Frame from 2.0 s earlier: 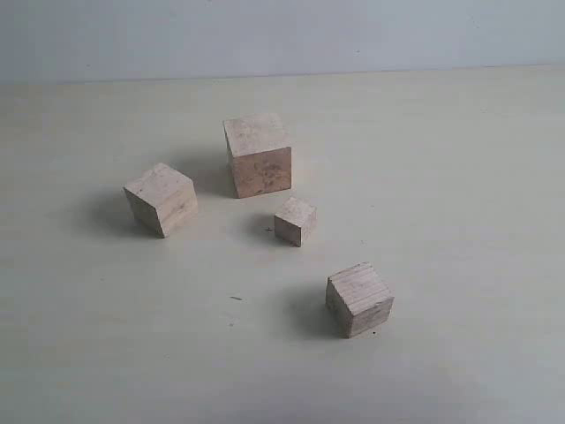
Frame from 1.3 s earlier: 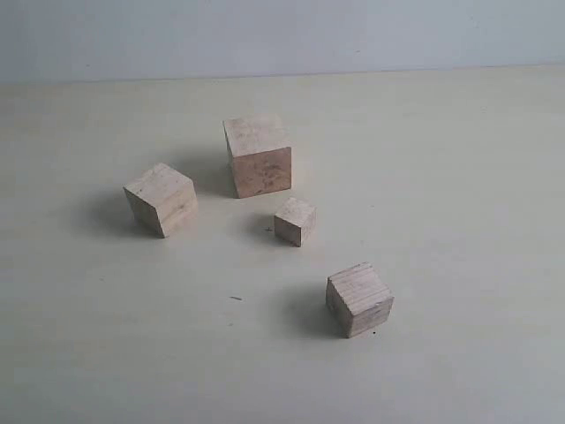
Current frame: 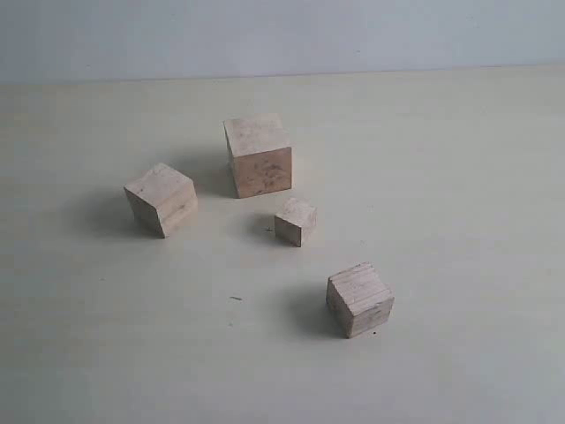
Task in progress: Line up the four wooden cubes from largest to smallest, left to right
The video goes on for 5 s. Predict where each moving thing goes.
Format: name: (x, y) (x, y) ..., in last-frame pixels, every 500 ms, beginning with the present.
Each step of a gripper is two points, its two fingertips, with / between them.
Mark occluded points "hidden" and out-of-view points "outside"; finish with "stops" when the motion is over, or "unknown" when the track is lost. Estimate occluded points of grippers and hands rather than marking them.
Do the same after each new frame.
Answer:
largest wooden cube: (258, 155) (258, 155) (258, 155) (258, 155) (257, 150) (256, 143) (254, 136) (170, 120) (128, 155) (110, 185) (168, 195)
second-largest wooden cube: (161, 200) (161, 200) (161, 200) (161, 200) (161, 200) (161, 200) (161, 200) (163, 199) (171, 199) (189, 199) (235, 200)
robot's right gripper: outside outside (299, 54)/(306, 53) (226, 108)/(296, 81) (209, 118)/(277, 106) (226, 139)/(290, 126) (232, 142)/(285, 127) (58, 125)/(98, 84) (36, 220)/(49, 153) (92, 220)/(105, 160) (154, 222)/(162, 166)

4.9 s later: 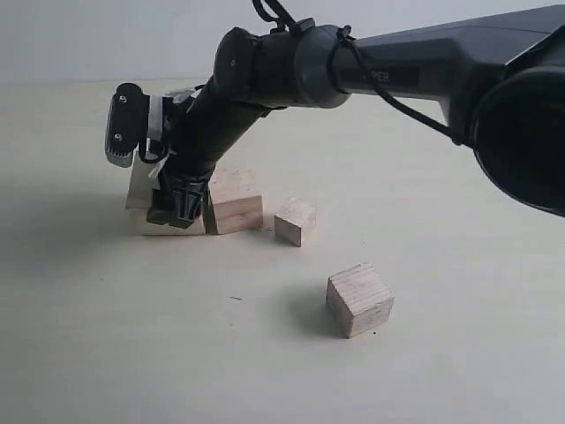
robot's right gripper: (152, 222)/(159, 166) (154, 223)/(163, 168) (154, 204)/(173, 139) (153, 199)/(168, 130) (162, 203)/(174, 134) (177, 210)/(186, 142) (193, 203)/(200, 137) (186, 200)/(198, 134) (163, 191)/(186, 128) (171, 186)/(190, 121) (168, 183)/(187, 118)

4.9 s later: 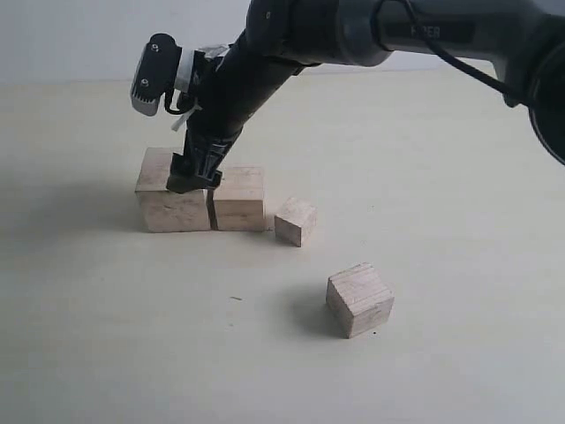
second-largest wooden cube: (238, 200) (238, 200) (238, 200) (239, 200) (239, 194) (240, 174) (251, 174) (240, 189) (234, 195) stops
robot's right gripper: (172, 188)/(191, 123) (172, 160)/(185, 88) (228, 171)/(242, 103) (234, 172)/(252, 109) (236, 219)/(249, 167) (235, 181)/(245, 140) (248, 193)/(254, 152) (240, 213)/(245, 173) (232, 214)/(238, 175) (230, 213)/(237, 174) (229, 218)/(236, 175)

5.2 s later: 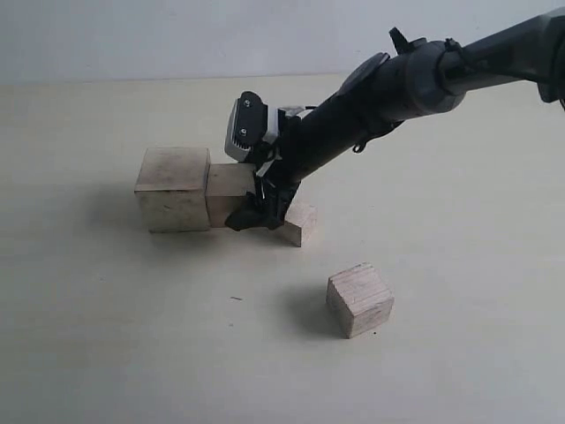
smallest wooden cube: (295, 221) (295, 221) (295, 221) (295, 221) hidden hidden (298, 177) (298, 177) (298, 177) (345, 159) (373, 149)
robot's right gripper: (229, 226)/(239, 175) (234, 189)/(246, 136) (300, 129)/(321, 118) (330, 189)/(330, 189) (274, 227)/(274, 227) (283, 236)/(283, 236) (359, 142)/(359, 142) (289, 158)/(290, 158) (270, 179)/(270, 178) (324, 164)/(325, 164) (353, 124)/(353, 124)

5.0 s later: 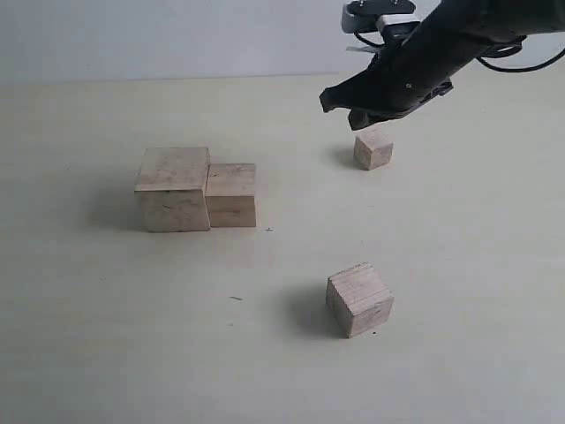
third-largest wooden cube: (359, 299) (359, 299) (359, 299) (359, 299) (362, 238) (364, 162) (336, 157) (312, 175) (288, 193) (281, 198) (277, 197)
robot's right gripper: (353, 124)/(353, 124) (348, 194)/(348, 194) (376, 263)/(392, 259) (329, 294)/(401, 273) (335, 294)/(380, 280) (341, 175)/(380, 154) (333, 182)/(339, 156) (313, 195)/(310, 164) (297, 207)/(294, 176) (287, 213)/(284, 183) (278, 211)/(278, 181)

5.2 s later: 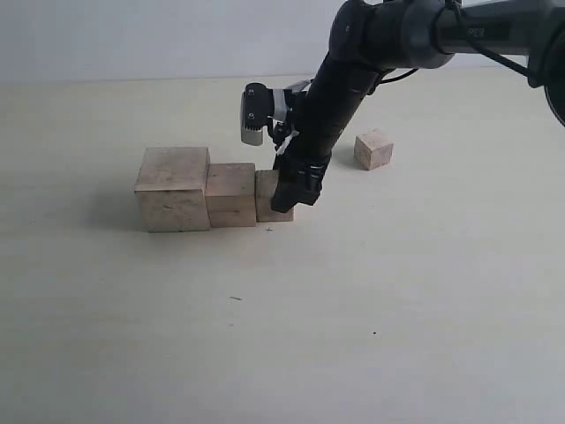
smallest wooden cube: (373, 149) (373, 149) (373, 149) (373, 149) (373, 149) (373, 149) (373, 149) (349, 149) (326, 160) (324, 172) (327, 176)
robot's right gripper: (277, 212)/(277, 182) (277, 215)/(279, 180) (281, 184)/(291, 141) (347, 115)/(348, 115) (369, 109)/(404, 107) (352, 142)/(394, 136) (356, 153)/(395, 146) (357, 153)/(382, 149) (336, 174)/(340, 158) (336, 193)/(337, 174) (339, 195)/(334, 173)

